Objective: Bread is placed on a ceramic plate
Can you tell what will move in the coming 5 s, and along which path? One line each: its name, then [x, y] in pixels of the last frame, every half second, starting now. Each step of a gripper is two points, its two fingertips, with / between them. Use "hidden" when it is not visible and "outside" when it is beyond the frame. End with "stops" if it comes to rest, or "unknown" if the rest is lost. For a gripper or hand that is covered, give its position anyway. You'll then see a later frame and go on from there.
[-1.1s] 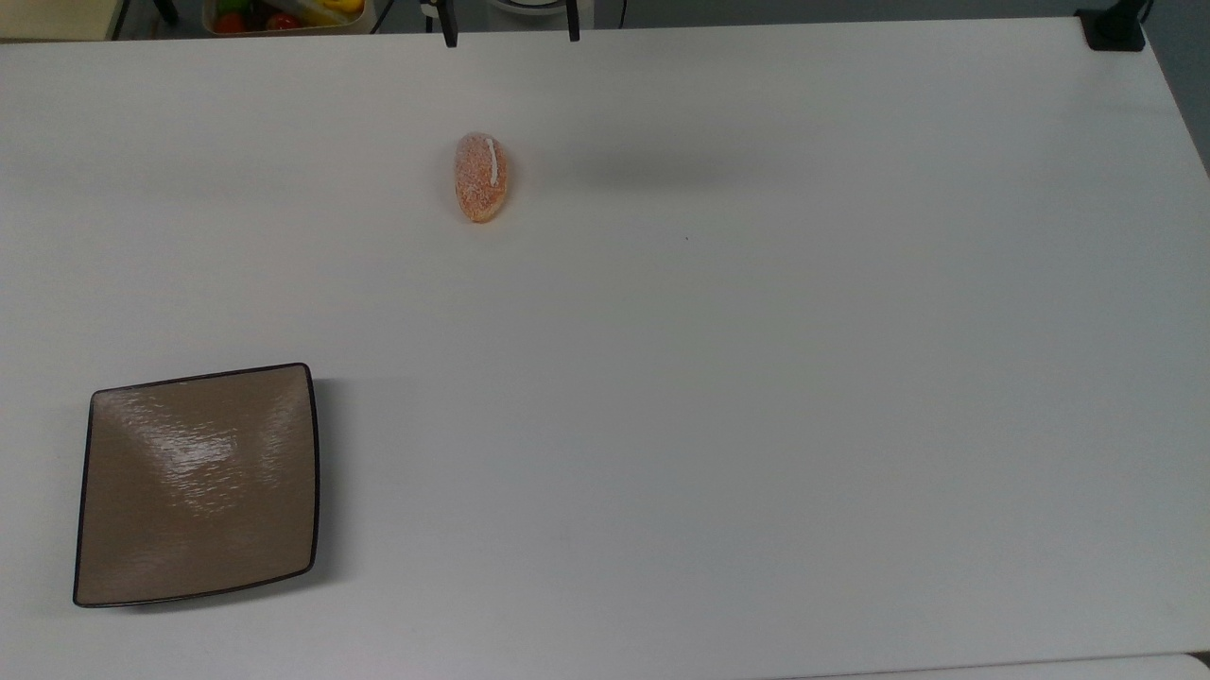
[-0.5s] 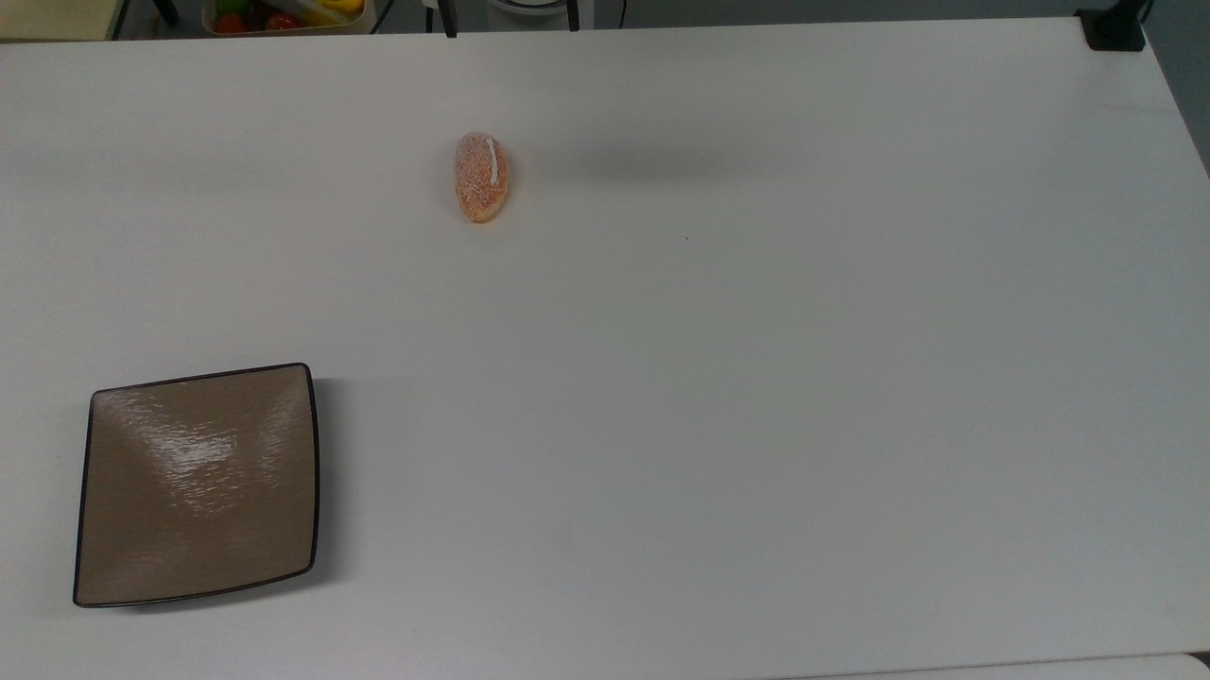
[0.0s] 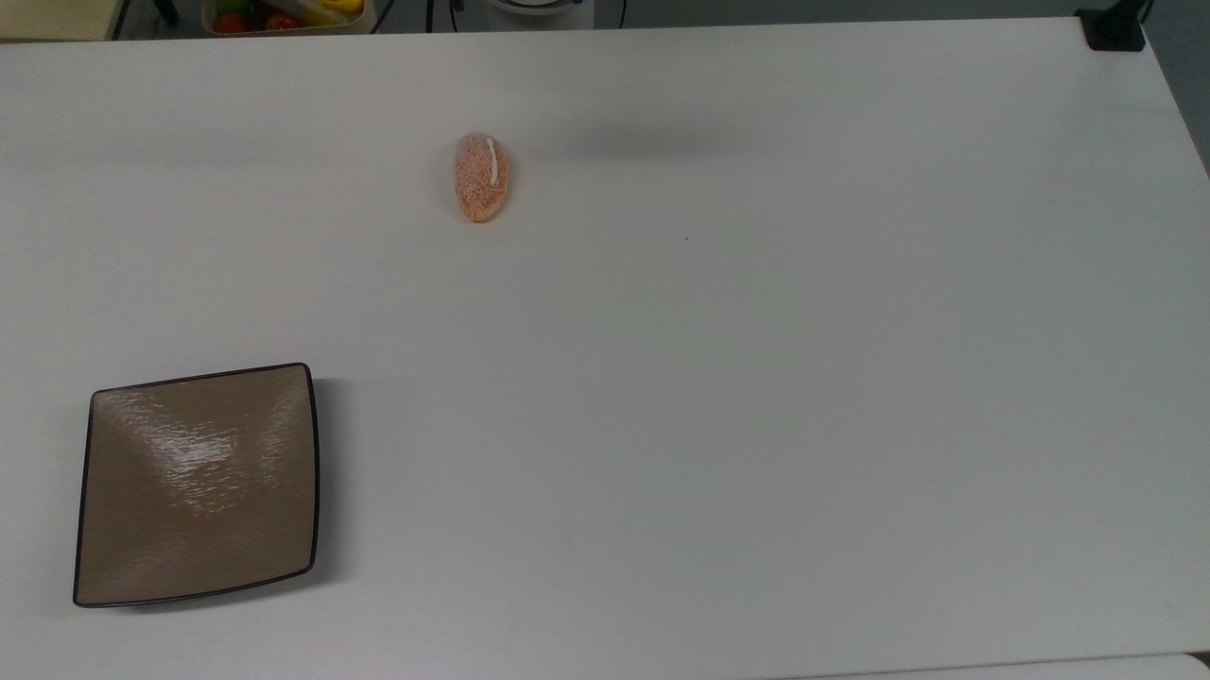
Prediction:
oval bread roll: [482, 178] [482, 178] [482, 178] [482, 178] [482, 178] [480, 178] [462, 183] [397, 164] [273, 129] [192, 210] [143, 349]
gripper: [463, 3]/outside [476, 13]/[573, 6] [469, 39]/[555, 36] [460, 99]/[539, 98] [439, 154]/[516, 154] [439, 171]/[512, 170] [440, 175]/[480, 174] [392, 159]/[410, 161] [273, 122]/[294, 122] [194, 206]/[216, 204] [135, 365]/[160, 364]

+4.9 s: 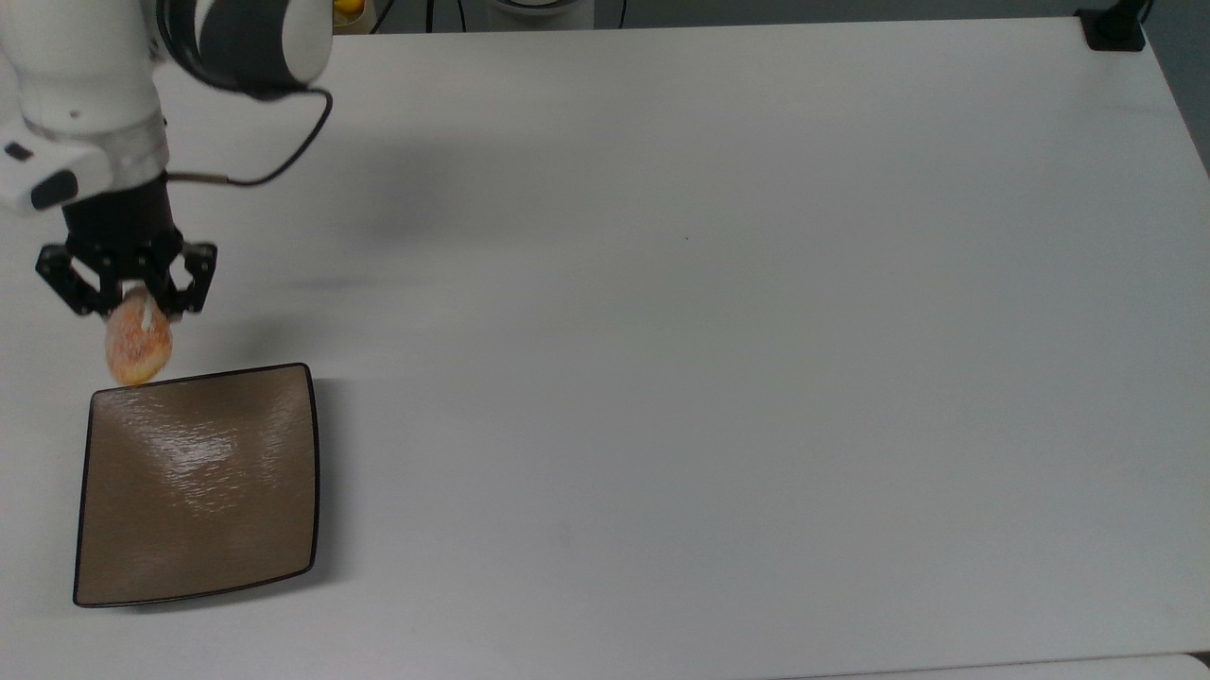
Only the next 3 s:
oval bread roll: [138, 334] [175, 446] [202, 481] [220, 494] stops
gripper: [137, 346]/[162, 345] [163, 458]/[189, 458] [177, 485]/[242, 487] [121, 443]/[230, 457] [134, 184]/[252, 204] outside/[382, 0] outside

